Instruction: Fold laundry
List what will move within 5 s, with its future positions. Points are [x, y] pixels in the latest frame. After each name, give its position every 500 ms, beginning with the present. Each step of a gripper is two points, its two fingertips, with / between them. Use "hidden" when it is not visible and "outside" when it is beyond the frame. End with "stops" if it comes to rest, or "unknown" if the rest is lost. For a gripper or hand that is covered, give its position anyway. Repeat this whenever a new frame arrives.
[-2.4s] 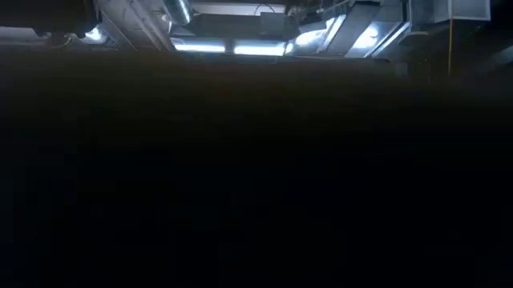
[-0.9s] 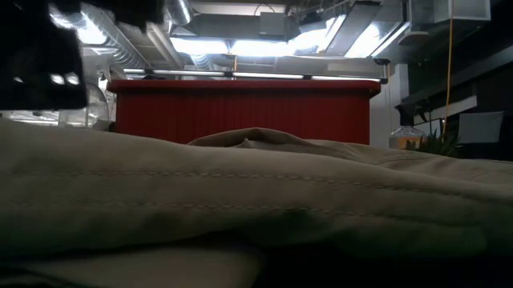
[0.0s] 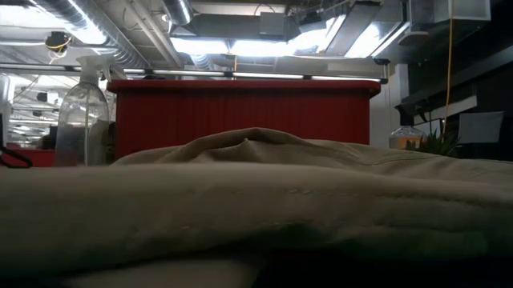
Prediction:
khaki shorts: [252, 204] [252, 204] [248, 196] [236, 172] [243, 129] [251, 115] [236, 128] [232, 142] [232, 120] [252, 100] [241, 100]
left gripper: outside outside outside outside outside [119, 40]/[127, 38] [133, 62]/[141, 62] [152, 90]/[162, 88] outside outside outside
right gripper: outside outside outside outside outside [433, 66]/[439, 64] [394, 100]/[401, 100] [391, 117]/[398, 117] [449, 76]/[457, 74] [483, 12]/[491, 12] outside

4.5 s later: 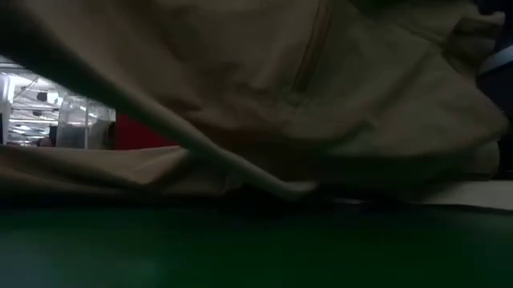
khaki shorts: [252, 100] [241, 100] [230, 116] [231, 141] [232, 152] [232, 154] [232, 154] [231, 157] [228, 162] stops
left gripper: outside outside [131, 28]/[140, 26] [138, 74]/[147, 73] [135, 106]/[143, 106] [132, 112]/[140, 112] [135, 111]/[143, 112] [133, 109]/[144, 113] [128, 108]/[142, 116] [127, 113]/[139, 119] outside
right gripper: [483, 12]/[491, 12] outside [413, 66]/[420, 64] [398, 100]/[405, 99] [386, 118]/[392, 118] [381, 118]/[387, 118] [379, 117]/[385, 117] [376, 116]/[383, 115] [387, 119]/[393, 119] [406, 116]/[414, 117] [412, 101]/[422, 99]

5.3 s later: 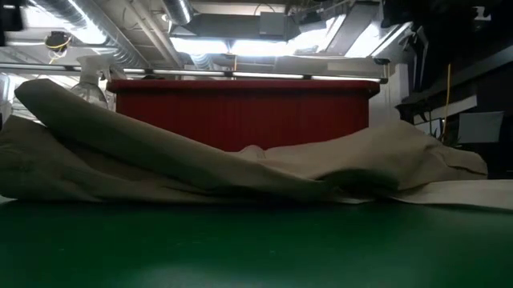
khaki shorts: [228, 162] [228, 162] [229, 162] [231, 161] [230, 159] [211, 150] [200, 151] [204, 168] stops
left gripper: outside outside [6, 144]/[15, 140] [20, 138]/[30, 137] [29, 134]/[39, 134] outside outside outside outside outside [34, 142]/[63, 146]
right gripper: [416, 92]/[427, 88] [413, 92]/[425, 89] [411, 93]/[423, 90] [410, 93]/[422, 90] [412, 109]/[425, 107] [433, 163]/[449, 163] [445, 173]/[463, 173] [438, 164]/[455, 164] [427, 155]/[446, 155] stops

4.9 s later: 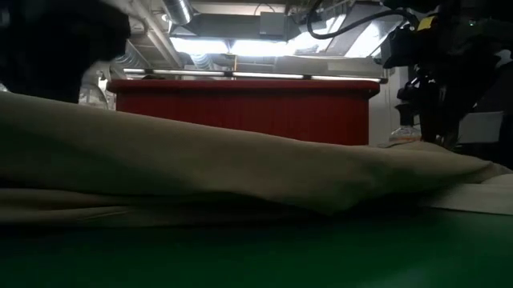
khaki shorts: [204, 168] [204, 168] [204, 168] [204, 168] [208, 170] [220, 180] stops
left gripper: [36, 136]/[64, 140] [24, 164]/[56, 168] [20, 172]/[52, 174] [36, 172]/[51, 174] [29, 170]/[37, 171] [0, 160]/[8, 160] outside outside outside outside outside
right gripper: [426, 153]/[445, 153] [426, 153]/[445, 153] [426, 153]/[445, 153] [426, 153]/[445, 153] [426, 153]/[445, 153] [425, 151]/[442, 151] [420, 143]/[438, 143] stops

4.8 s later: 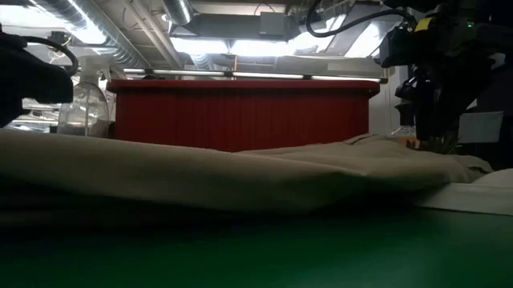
khaki shorts: [218, 178] [218, 178] [218, 178] [210, 182] [197, 180] [196, 180] [196, 180] [201, 161] [228, 143] [263, 140] [292, 146]
left gripper: outside outside outside outside outside outside outside outside outside [248, 20]/[256, 24] [309, 49]/[316, 53]
right gripper: [419, 142]/[438, 142] [419, 142]/[438, 142] [419, 142]/[438, 142] [419, 142]/[438, 142] [419, 142]/[438, 142] [353, 119]/[385, 122] [290, 118]/[336, 124] [269, 153]/[300, 163] [291, 104]/[321, 126] [341, 72]/[359, 79] [358, 92]/[368, 91]

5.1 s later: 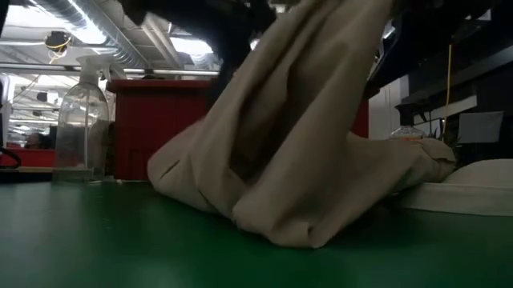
khaki shorts: [298, 148] [313, 154] [317, 154] [322, 150] [320, 157] [314, 168] stops
red plastic bin: [242, 130] [242, 130] [242, 130] [242, 130] [242, 130] [242, 130] [242, 130] [242, 130] [242, 130] [238, 123] [231, 125]
clear spray bottle: [83, 125] [83, 125] [83, 125] [83, 125] [83, 125] [83, 125] [83, 125] [83, 125] [83, 125] [83, 125] [53, 112]
left gripper: [325, 56]/[330, 61] [365, 80]/[369, 86] [376, 89]/[380, 94] [383, 85]/[387, 94] [364, 49]/[363, 69] [318, 9]/[310, 24] [285, 6]/[277, 14] [257, 12]/[247, 18] [252, 14]/[240, 19] [251, 17]/[240, 24] [248, 27]/[239, 35]
right gripper: [359, 96]/[369, 94] [377, 80]/[389, 82] [378, 67]/[390, 69] [378, 59]/[389, 59] [378, 55]/[387, 55] [365, 59]/[372, 60] [330, 83]/[340, 86] [297, 124]/[309, 126] [289, 145]/[302, 147] [295, 119]/[307, 118] [322, 89]/[332, 91]

